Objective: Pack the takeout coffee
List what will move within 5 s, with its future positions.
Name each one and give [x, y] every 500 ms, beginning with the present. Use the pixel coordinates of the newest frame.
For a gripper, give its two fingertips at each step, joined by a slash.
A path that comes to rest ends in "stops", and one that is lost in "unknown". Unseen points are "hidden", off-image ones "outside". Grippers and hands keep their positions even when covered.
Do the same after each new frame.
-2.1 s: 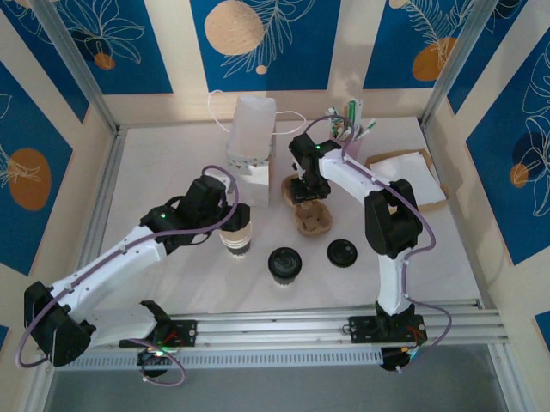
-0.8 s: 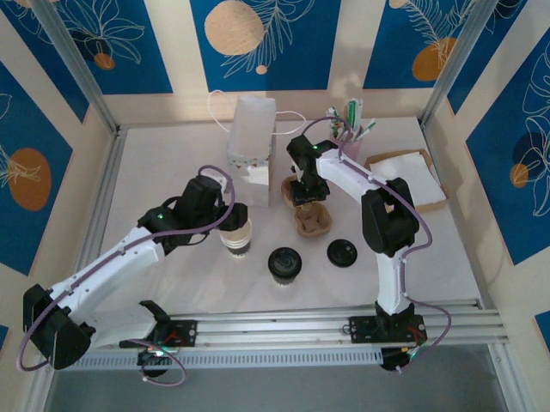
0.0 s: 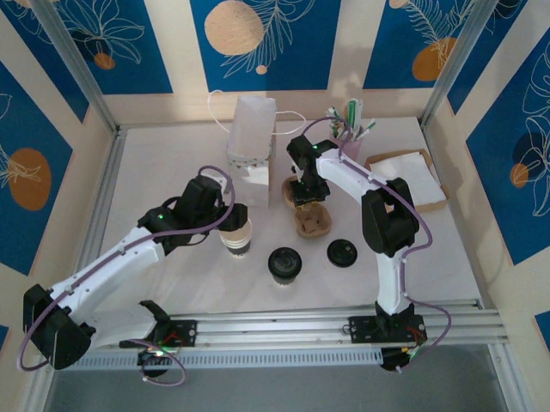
brown pulp cup carrier: [307, 207] [308, 206] [312, 206] [317, 207] [324, 207] stops
brown pulp cup carrier: [307, 208] [308, 208] [312, 208] [317, 209] [323, 209] stops
robot's left gripper: [225, 209]/[243, 211] [224, 210]/[243, 211] [227, 209]/[245, 211] [253, 205]/[267, 207] [290, 203]/[303, 204] [304, 211]/[313, 210] [304, 212]/[310, 209] [305, 215]/[310, 212] [301, 222]/[308, 219] stops
robot's right gripper: [301, 205]/[312, 202] [303, 204]/[313, 202] [304, 201]/[314, 200] [312, 204]/[322, 203] [322, 203]/[332, 204] stops

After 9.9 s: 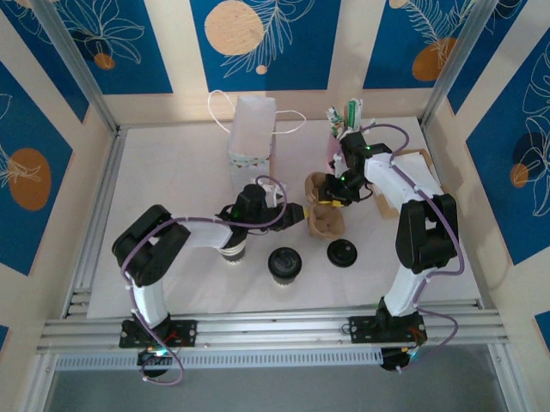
brown pulp cup carrier: [324, 208] [323, 213] [322, 213] [322, 214] [322, 215] [324, 215] [324, 214] [324, 213] [324, 213] [323, 213] [310, 225]
stack of paper cups: [231, 242] [222, 246] [218, 250] [213, 255] [209, 260] stops
robot's left gripper: [302, 217]/[307, 214] [296, 214]/[303, 210] [291, 218]/[298, 213] [284, 218]/[293, 213] [283, 220]/[293, 218] [294, 217]/[305, 214] [303, 206]/[313, 202] [304, 204]/[311, 200] [304, 204]/[312, 200] [304, 205]/[312, 200] [300, 213]/[310, 209]

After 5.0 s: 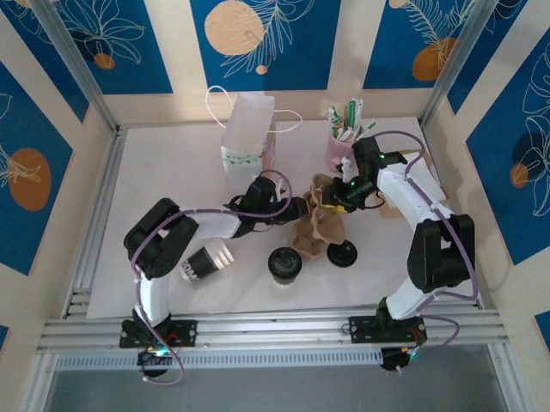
brown pulp cup carrier: [327, 209] [328, 203] [329, 198] [330, 192] [327, 180] [328, 183] [329, 185] [331, 185] [331, 187] stops
stack of paper cups: [206, 262] [206, 262] [206, 262] [206, 262] [206, 262] [204, 261] [199, 261] [192, 249] [165, 233] [146, 229] [137, 229]
robot's left gripper: [300, 213]/[310, 209] [295, 211]/[312, 206] [251, 214]/[280, 209] [208, 233]/[239, 228] [207, 243]/[231, 243] [212, 248]/[225, 248] [212, 249]/[214, 250] [198, 238]/[199, 238] [153, 223]/[153, 223] [131, 231]/[131, 231] [121, 242]/[131, 229]
robot's right gripper: [323, 205]/[331, 208] [328, 202]/[336, 205] [328, 195]/[336, 198] [326, 190]/[334, 192] [323, 178]/[331, 180] [323, 179]/[332, 181] [326, 182]/[335, 184] [327, 182]/[335, 184] [329, 184]/[337, 187] stops

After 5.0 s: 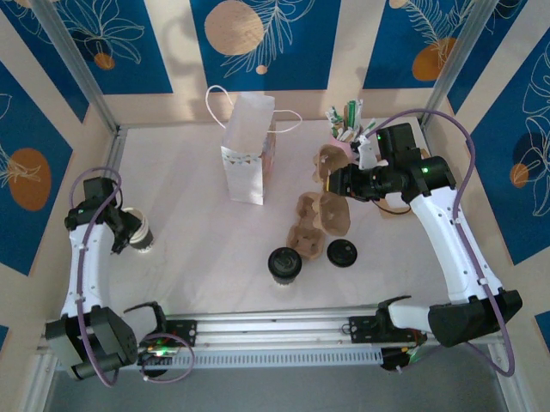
brown pulp cup carrier: [333, 191] [331, 185] [330, 185] [330, 185] [331, 187] [331, 184] [322, 179] [307, 169] [292, 161] [276, 156] [269, 154]
white paper bag: [248, 148] [248, 148] [248, 148] [248, 148] [248, 148] [246, 153] [254, 170] [261, 184] [266, 196] stops
robot's left gripper: [121, 242]/[131, 229] [111, 214]/[134, 186] [179, 142]/[211, 134] [211, 122]/[228, 122] [222, 130]/[229, 130] [233, 143]/[233, 143] [236, 163]/[236, 163] [248, 186]/[248, 186] [247, 194]/[247, 194] [238, 198]/[248, 196] [220, 198]/[237, 194]
robot's right gripper: [328, 187]/[337, 189] [327, 182]/[336, 184] [325, 182]/[335, 184] [326, 182]/[335, 184] [328, 184]/[337, 187] [328, 183]/[337, 186] [323, 177]/[331, 180] [310, 166]/[318, 169] [288, 157]/[297, 160] [272, 153]/[281, 156] [264, 150]/[273, 153]

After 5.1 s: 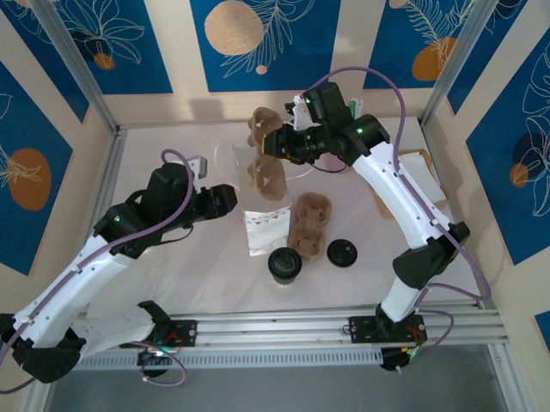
brown pulp cup carrier: [267, 154] [266, 162] [265, 169] [264, 174] [265, 178] [265, 182] [266, 185] [267, 188] [266, 191] [266, 194] [265, 197]
robot's left gripper: [216, 198]/[233, 194] [207, 199]/[225, 194] [207, 200]/[223, 195] [205, 200]/[222, 194] [206, 202]/[222, 196] [205, 202]/[221, 196] [202, 205]/[217, 199] [201, 210]/[216, 203] stops
robot's right gripper: [264, 151]/[273, 154] [261, 155]/[270, 158] [260, 166]/[270, 168] [256, 173]/[267, 173] [257, 178]/[268, 178] [258, 182]/[269, 182] [259, 187]/[270, 186] [261, 193]/[271, 191] [259, 197]/[270, 195] [259, 202]/[269, 200] [259, 206]/[269, 204]

